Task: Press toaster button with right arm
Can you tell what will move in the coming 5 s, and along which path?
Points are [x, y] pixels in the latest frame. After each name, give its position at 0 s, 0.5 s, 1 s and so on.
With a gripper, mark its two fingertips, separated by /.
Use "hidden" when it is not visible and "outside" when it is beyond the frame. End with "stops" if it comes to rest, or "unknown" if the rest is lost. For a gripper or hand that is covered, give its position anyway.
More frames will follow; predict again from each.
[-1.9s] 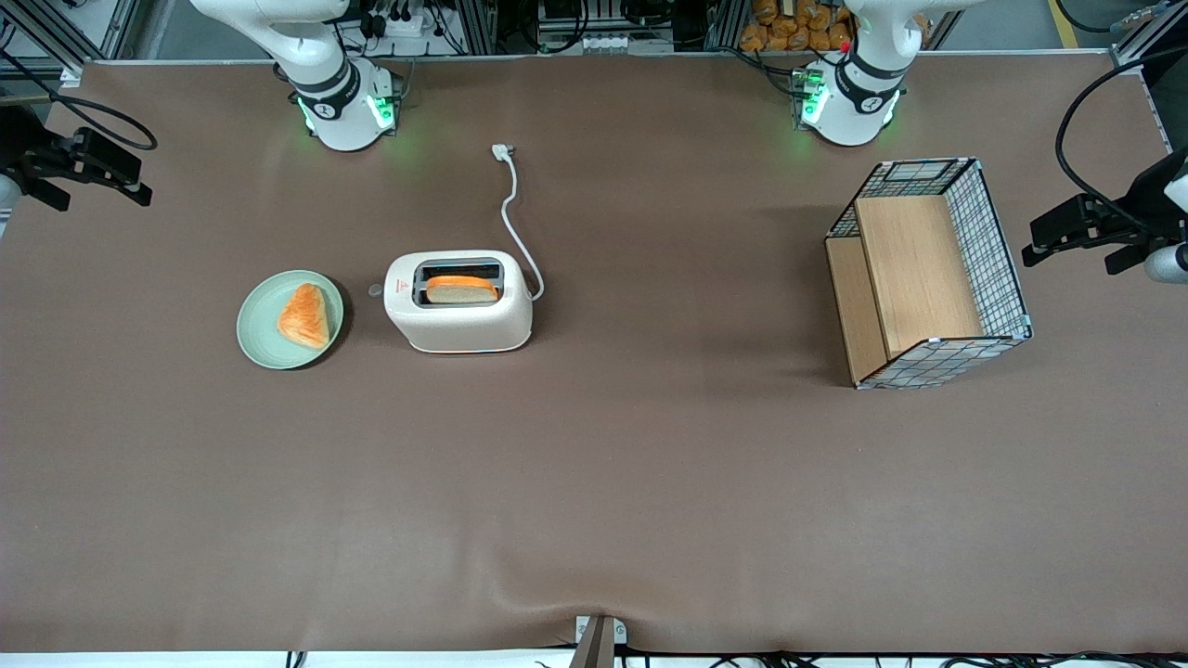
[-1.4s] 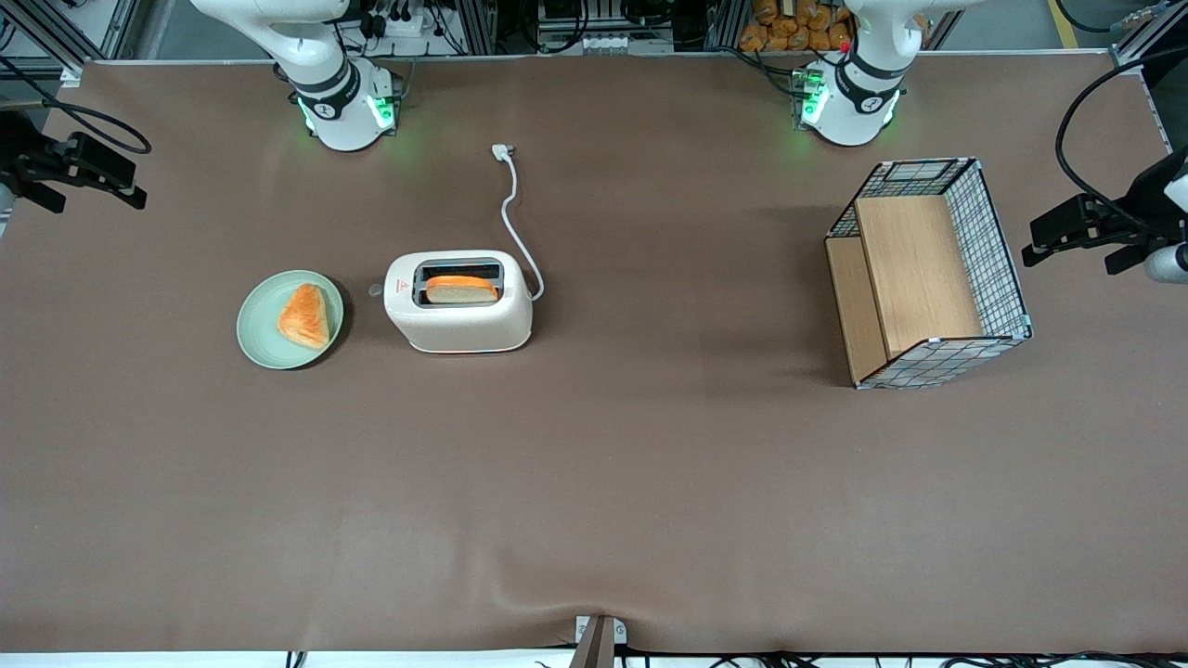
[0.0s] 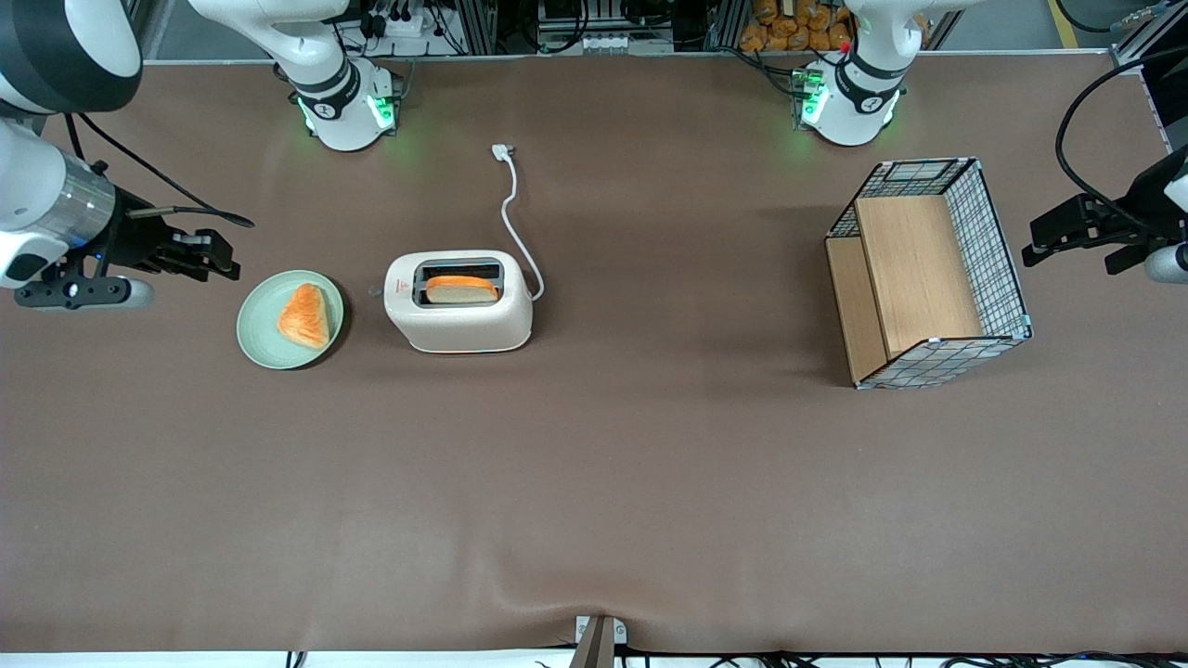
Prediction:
left gripper: [240, 267]/[238, 278] [262, 278]/[261, 289] [294, 284]/[292, 295] [328, 283]/[326, 294] [354, 278]/[352, 290] [363, 276]/[362, 286] [366, 279]/[364, 289] [369, 285]/[367, 295] [376, 288]/[374, 296] [383, 289]/[381, 296] [384, 292]/[382, 300]

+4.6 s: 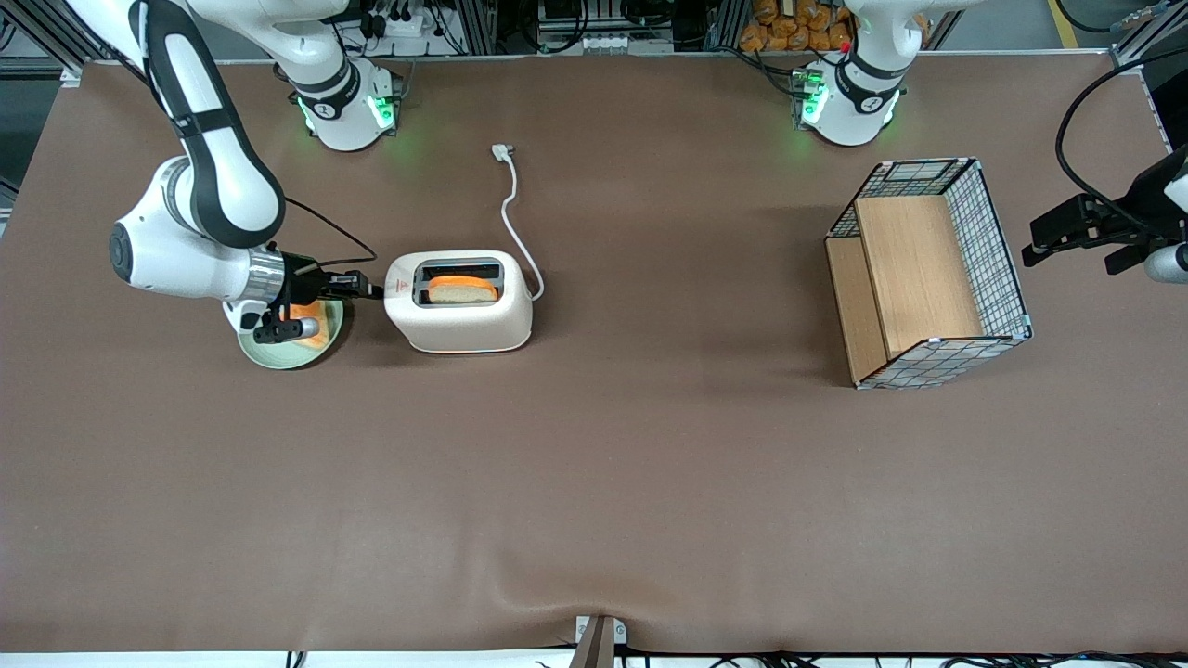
left gripper: [384, 289]/[382, 297] [384, 293]/[382, 301] [383, 295]/[381, 303] [382, 297]/[381, 304] [362, 298]/[360, 306] [282, 277]/[282, 285] [195, 244]/[195, 254] [137, 207]/[135, 220] [133, 210]/[130, 223] [153, 222]/[149, 235] [161, 231]/[157, 244]

